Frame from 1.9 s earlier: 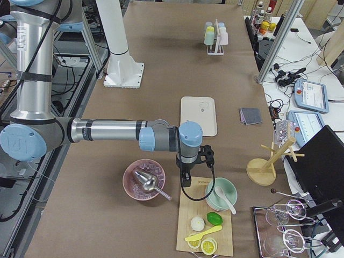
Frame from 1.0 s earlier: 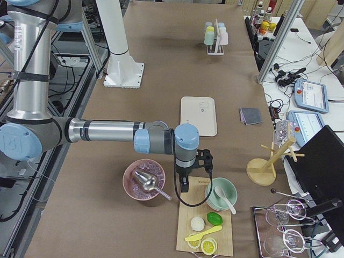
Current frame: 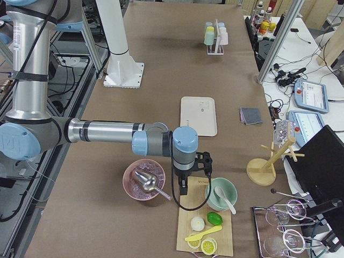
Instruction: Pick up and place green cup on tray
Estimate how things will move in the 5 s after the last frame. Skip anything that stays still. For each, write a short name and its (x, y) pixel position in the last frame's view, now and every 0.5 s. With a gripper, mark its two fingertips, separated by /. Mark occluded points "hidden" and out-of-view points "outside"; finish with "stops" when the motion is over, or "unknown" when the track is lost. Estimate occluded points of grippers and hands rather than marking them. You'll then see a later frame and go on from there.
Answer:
robot's left gripper: outside outside outside outside outside (197, 8)/(197, 13) (196, 16)/(191, 22) (198, 23)/(188, 30) (201, 25)/(191, 29) (203, 28)/(196, 28) (205, 32)/(199, 29)
robot's right gripper: (182, 172)/(183, 191) (181, 172)/(182, 192) (180, 172)/(181, 192) (180, 171)/(181, 191) (179, 172)/(180, 191) (180, 169)/(182, 188) (184, 156)/(184, 174) (189, 140)/(189, 156) (197, 135)/(198, 149) (205, 126)/(207, 140) (205, 126)/(207, 139)

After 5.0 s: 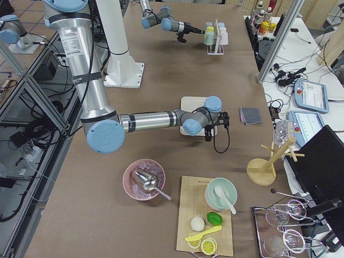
green cup: (209, 38) (209, 38) (209, 38) (209, 38) (209, 38) (209, 38) (209, 38) (210, 37) (211, 36) (212, 34) (213, 32)
cream rectangular tray: (198, 116) (198, 116) (198, 116) (198, 116) (198, 116) (197, 116) (198, 112) (201, 105) (201, 95) (198, 83) (194, 75)
robot's left gripper: (205, 32)/(198, 29) (204, 35)/(199, 31) (204, 39)/(199, 34) (206, 40)/(201, 34) (208, 40)/(203, 35) (212, 40)/(207, 35) (215, 40)/(210, 35) (215, 39)/(211, 34) (216, 39)/(211, 34) (218, 35)/(215, 31) (220, 32)/(217, 27)
robot's right gripper: (205, 126)/(207, 139) (204, 129)/(206, 142) (205, 130)/(206, 141) (204, 132)/(205, 140) (203, 133)/(204, 139) (204, 135)/(204, 136) (205, 133)/(205, 134) (207, 127)/(207, 127) (206, 109)/(206, 110) (201, 93)/(200, 93) (195, 86)/(195, 86)

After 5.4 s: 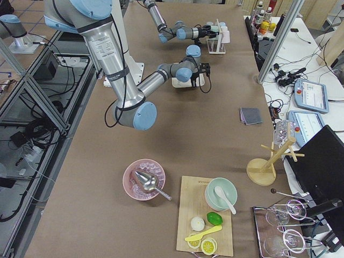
green cup: (214, 32) (213, 34) (212, 34) (212, 35) (212, 33) (214, 27) (215, 22) (216, 27) (217, 32) (213, 40) (203, 51)
robot's left gripper: (220, 32)/(217, 28) (220, 33)/(217, 29) (218, 36)/(215, 32) (217, 36)/(214, 32) (217, 35)/(214, 30) (217, 32)/(215, 28) (221, 22)/(219, 18) (225, 13)/(224, 11) (226, 24)/(222, 29) (221, 42)/(215, 48) (205, 58)/(198, 62)
robot's right gripper: (193, 87)/(193, 87) (194, 88)/(194, 88) (195, 88)/(195, 89) (196, 89)/(196, 90) (196, 90)/(196, 91) (196, 91)/(196, 92) (199, 87)/(199, 95) (208, 93)/(209, 104) (214, 113)/(218, 125) (208, 147)/(215, 162) (188, 172)/(191, 191)

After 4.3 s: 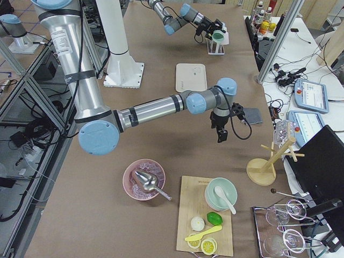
green cup: (218, 35) (207, 46) (197, 56) (192, 63) (193, 65) (194, 68) (195, 69) stops
robot's left gripper: (225, 34)/(220, 41) (213, 51)/(206, 57) (198, 63)/(191, 66) (195, 69)/(187, 71) (197, 72)/(190, 75) stops
robot's right gripper: (213, 131)/(219, 144) (198, 162)/(202, 179) (179, 179)/(181, 199) stops

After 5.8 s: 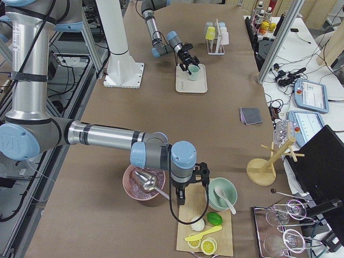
robot's left gripper: (199, 70)/(191, 75) (199, 65)/(190, 70) (198, 61)/(188, 66) (198, 56)/(187, 60) (201, 48)/(190, 53) (224, 20)/(216, 28) outside/(223, 3) outside outside outside outside
robot's right gripper: (178, 180)/(180, 200) (178, 180)/(180, 200) (178, 180)/(180, 200) (178, 180)/(179, 200) (178, 180)/(180, 200) (178, 181)/(180, 201) (178, 180)/(180, 200) (179, 180)/(180, 200) (182, 178)/(185, 198) (185, 179)/(188, 198) (186, 180)/(189, 199)

